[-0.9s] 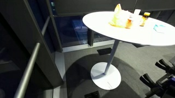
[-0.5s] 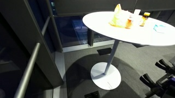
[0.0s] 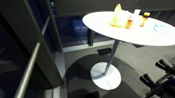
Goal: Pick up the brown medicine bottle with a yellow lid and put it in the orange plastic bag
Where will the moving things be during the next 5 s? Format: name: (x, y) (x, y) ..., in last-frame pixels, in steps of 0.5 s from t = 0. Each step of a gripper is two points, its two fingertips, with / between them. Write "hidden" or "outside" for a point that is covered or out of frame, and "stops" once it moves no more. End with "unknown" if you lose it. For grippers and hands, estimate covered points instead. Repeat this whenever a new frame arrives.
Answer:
brown medicine bottle with yellow lid: (145, 19) (145, 19) (145, 19) (145, 19) (145, 19) (145, 19) (145, 19) (145, 19) (145, 19) (144, 19) (146, 16)
black robot gripper: outside outside outside (150, 7)/(162, 5) (149, 6)/(161, 5) (148, 4)/(160, 3) (145, 7)/(157, 5) (144, 12)/(157, 11) (144, 15)/(156, 14) (143, 16)/(151, 15) (145, 11)/(151, 11)

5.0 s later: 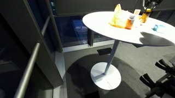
brown medicine bottle with yellow lid: (146, 16) (144, 5) (138, 2) (133, 5) (130, 6) (129, 9) (128, 14) (128, 18) (128, 19) stops
orange plastic bag: (123, 19) (123, 19) (123, 19) (123, 19) (122, 19) (126, 20) (130, 21) (133, 23) (135, 23) stops
black robot gripper: (145, 11)/(151, 11) (146, 2)/(152, 2) outside outside (130, 1)/(136, 1) (128, 3)/(134, 4) (127, 8)/(133, 9) (126, 11)/(134, 11) (127, 9)/(138, 10) (134, 6)/(147, 4) outside

